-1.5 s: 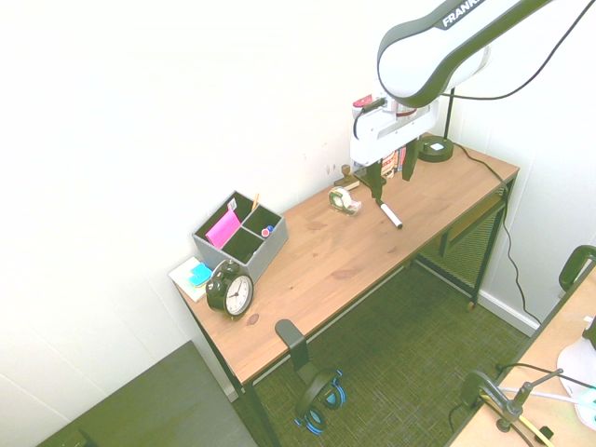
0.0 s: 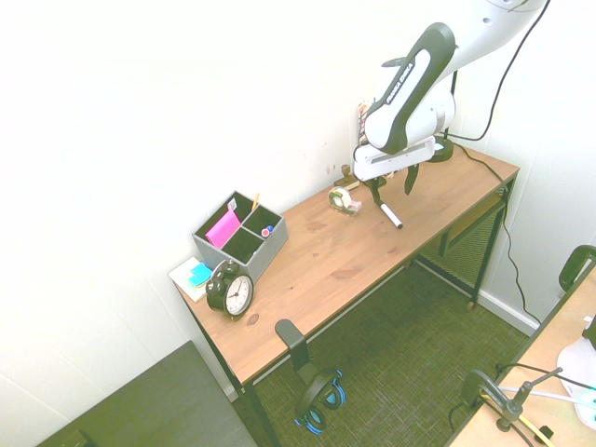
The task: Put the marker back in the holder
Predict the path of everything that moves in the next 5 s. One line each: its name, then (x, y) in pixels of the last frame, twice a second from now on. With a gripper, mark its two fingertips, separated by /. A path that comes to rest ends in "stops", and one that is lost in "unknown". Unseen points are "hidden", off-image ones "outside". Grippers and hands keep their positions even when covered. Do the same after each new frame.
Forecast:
white marker with black cap: (389, 213) (389, 213) (389, 213) (390, 214) (393, 213) (371, 199) (295, 229) (253, 237) (248, 236) (244, 237) (245, 245)
robot gripper: (378, 205)/(407, 195) (379, 215)/(406, 206) (378, 218)/(397, 211) (382, 218)/(392, 213) (387, 214)/(395, 210) (365, 201)/(374, 200) (290, 232)/(299, 232) (249, 239)/(258, 240) (242, 239)/(252, 240) (238, 239)/(249, 242) (238, 239)/(258, 242)

